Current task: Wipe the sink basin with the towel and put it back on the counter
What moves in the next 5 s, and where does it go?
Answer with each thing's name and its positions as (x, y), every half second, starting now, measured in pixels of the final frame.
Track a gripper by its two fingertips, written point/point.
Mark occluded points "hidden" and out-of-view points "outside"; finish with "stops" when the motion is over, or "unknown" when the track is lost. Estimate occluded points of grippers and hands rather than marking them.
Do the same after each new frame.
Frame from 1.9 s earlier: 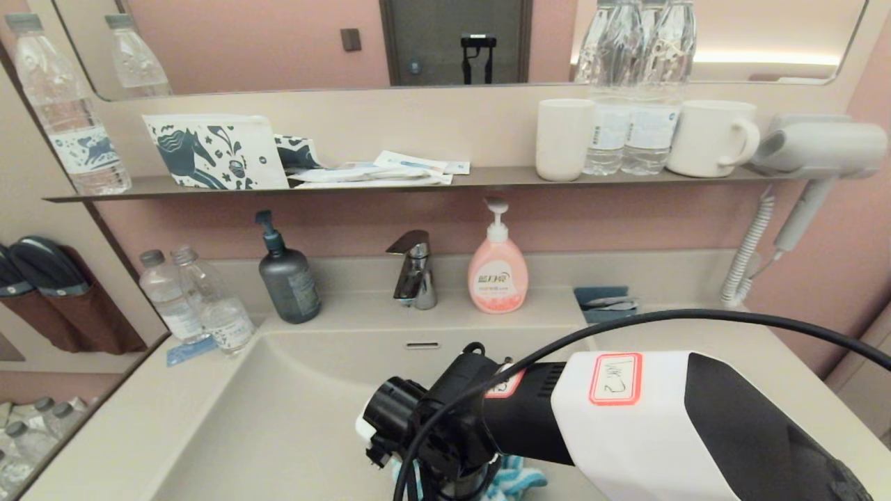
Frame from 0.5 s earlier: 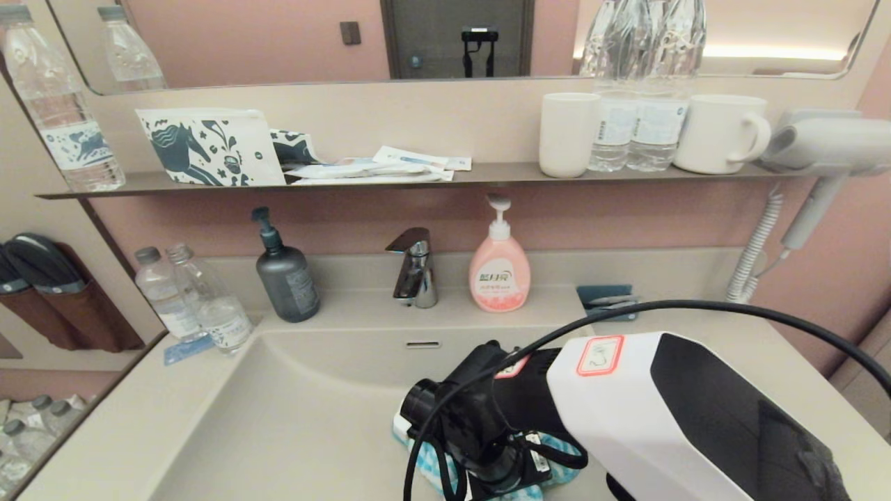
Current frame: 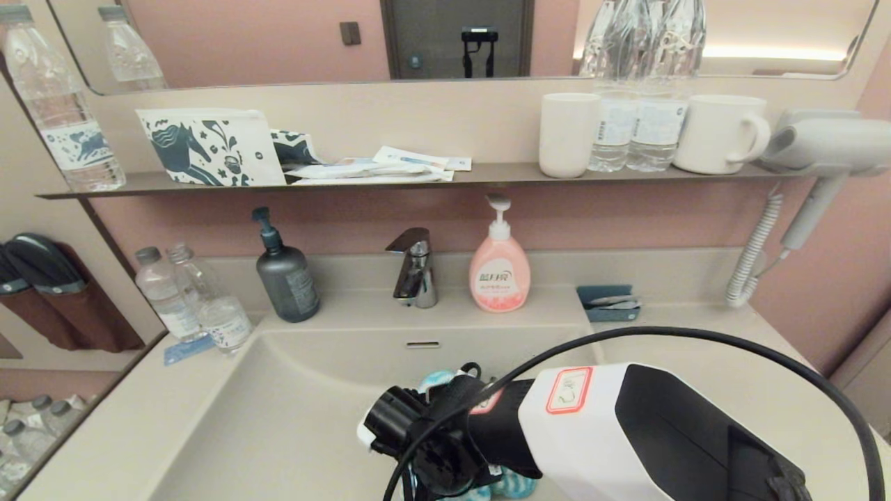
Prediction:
blue and white chevron towel: (466, 445) (421, 443) (417, 402) (458, 394) (502, 441) (502, 463) (455, 454) (427, 432) (448, 392) (535, 368) (679, 380)
robot's right gripper: (456, 466)/(460, 465) (415, 448)/(419, 447) (405, 396)/(409, 395) (480, 359)/(483, 358) (527, 409)/(530, 407) (509, 476)/(511, 473) (439, 470)/(442, 467) (423, 434)/(427, 432) (439, 375)/(444, 373) (531, 310)/(537, 308) (788, 270)/(796, 268)

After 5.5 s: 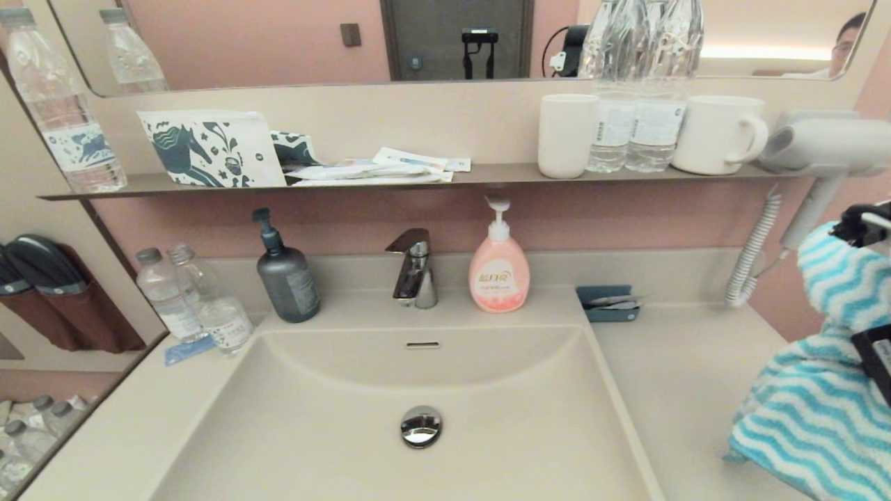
blue and white chevron towel: (833, 392) (791, 440) (776, 457) (752, 454) (721, 424) (721, 413) (745, 433) (724, 422) (714, 390) (737, 376) (738, 383)
robot's right gripper: (859, 357)/(867, 356) (760, 449)/(765, 447) outside (770, 484)/(775, 482) (706, 430)/(710, 430) (729, 436)/(733, 436) (770, 483)/(775, 482) (716, 427)/(720, 426) (715, 387)/(720, 386) (754, 369)/(759, 369) (770, 391)/(775, 390)

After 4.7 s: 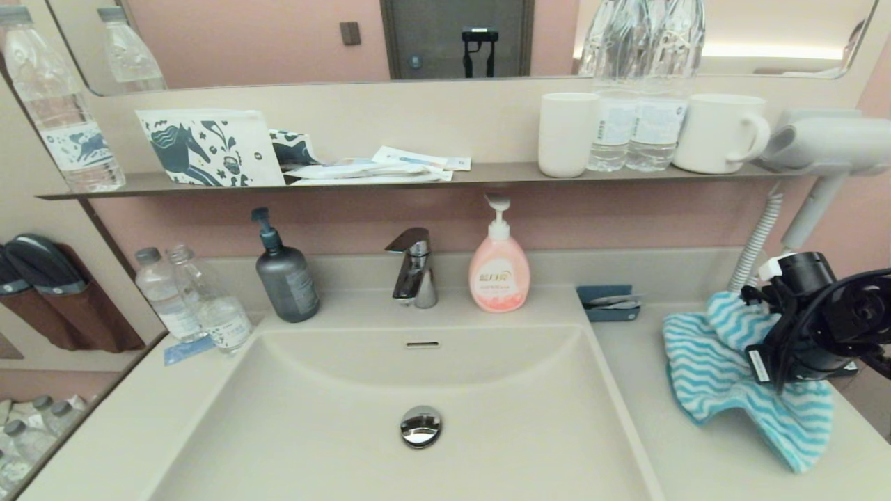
blue and white chevron towel: (748, 373) (733, 389) (727, 391) (721, 393) (731, 393) (736, 387) (724, 384) (721, 400) stops
robot's right gripper: (766, 369)/(771, 369) (753, 385)/(758, 385) (720, 372)/(725, 372) (709, 381)/(753, 380) (745, 378)/(818, 376) (749, 344)/(828, 357) (716, 310)/(790, 334) (732, 304)/(805, 323) (795, 323)/(802, 324) (877, 378)/(879, 378) outside

